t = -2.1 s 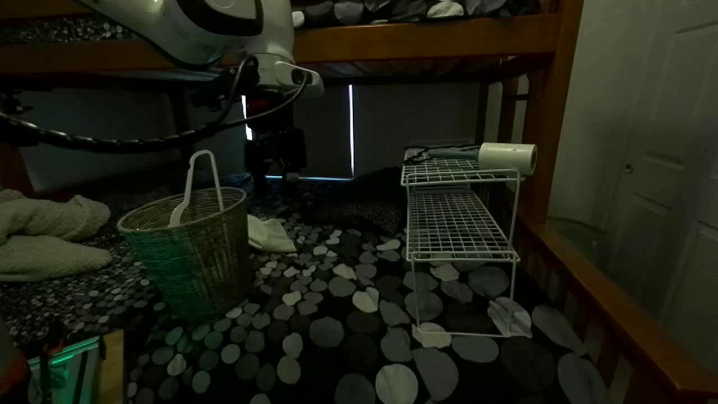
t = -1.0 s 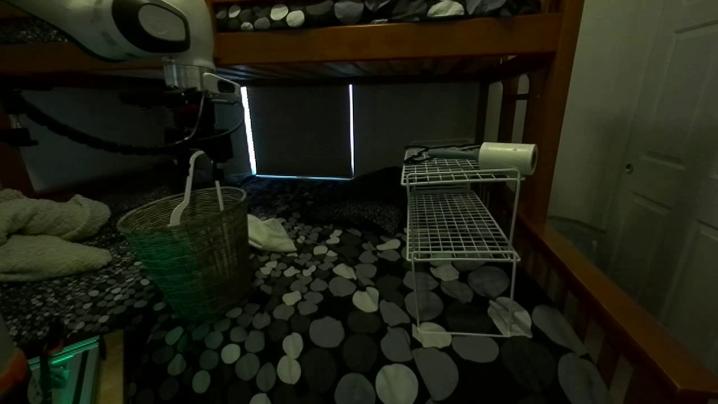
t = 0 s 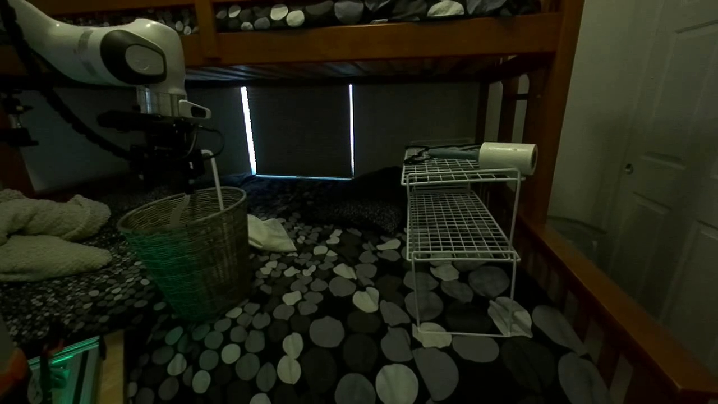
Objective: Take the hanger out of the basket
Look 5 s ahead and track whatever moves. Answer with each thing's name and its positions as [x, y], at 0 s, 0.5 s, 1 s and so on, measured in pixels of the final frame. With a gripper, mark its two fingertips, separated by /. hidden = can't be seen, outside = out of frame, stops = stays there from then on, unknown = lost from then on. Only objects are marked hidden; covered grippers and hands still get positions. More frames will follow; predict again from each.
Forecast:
white clothes hanger: [205, 229] [205, 229] [206, 228] [208, 219] [210, 211] [195, 161] [207, 91] [255, 118] [313, 180] [329, 246] [334, 263]
gripper: [191, 192]/[154, 189] [194, 197]/[159, 198] [207, 207]/[183, 212] [209, 210]/[203, 211] [209, 196]/[208, 196] [187, 145]/[186, 145] [195, 73]/[194, 73] [267, 79]/[265, 79] [312, 159]/[311, 159] [322, 224]/[321, 225] [332, 236]/[331, 237]

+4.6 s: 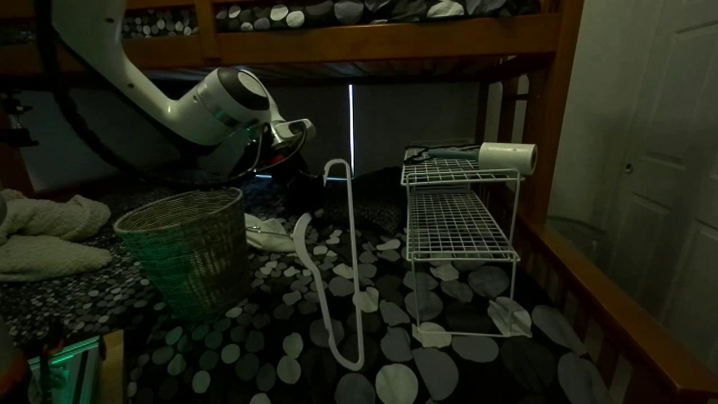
white clothes hanger: [331, 259] [334, 263] [343, 256] [354, 248] [363, 222] [369, 199] [372, 197] [385, 193] [397, 189] [410, 192] [423, 203]
gripper: [325, 227]/[324, 228] [333, 236]/[332, 236] [338, 223]/[337, 224] [352, 217]/[352, 218] [350, 197]/[349, 199] [356, 179]/[356, 180] [348, 182]/[348, 183] [357, 165]/[357, 166] [375, 170]/[375, 171] [394, 179]/[394, 180] [410, 190]/[410, 192]

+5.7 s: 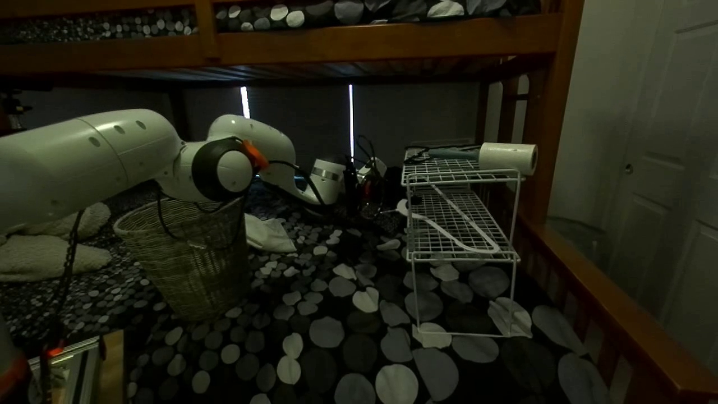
white clothes hanger: [440, 219] [444, 233] [446, 234] [445, 234] [442, 235] [448, 237] [451, 239] [450, 239] [439, 237] stops
gripper: [419, 198]/[419, 199] [423, 212]/[423, 213] [429, 213]/[429, 215] [428, 197]/[424, 214] [432, 194]/[423, 215] [453, 196]/[436, 213] [472, 190]/[451, 212] [451, 193]/[440, 219] [391, 179]/[391, 205] [351, 170]/[352, 194] [357, 141]/[350, 165]

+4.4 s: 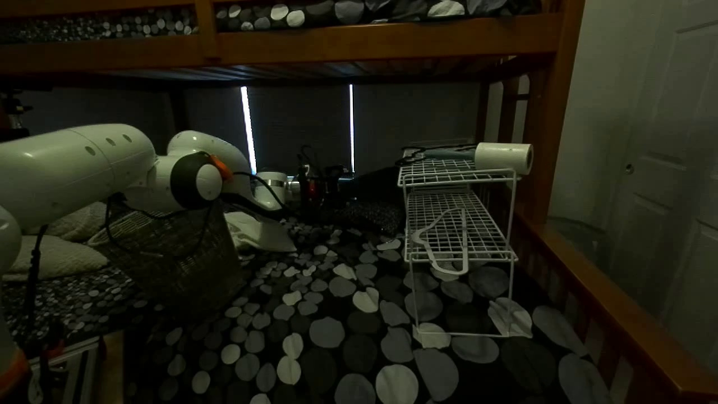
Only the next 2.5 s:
gripper: [355, 171]/[357, 196] [354, 147]/[349, 171] [359, 133]/[347, 155] [359, 142]/[345, 161] [357, 150]/[344, 168] [351, 157]/[331, 170]

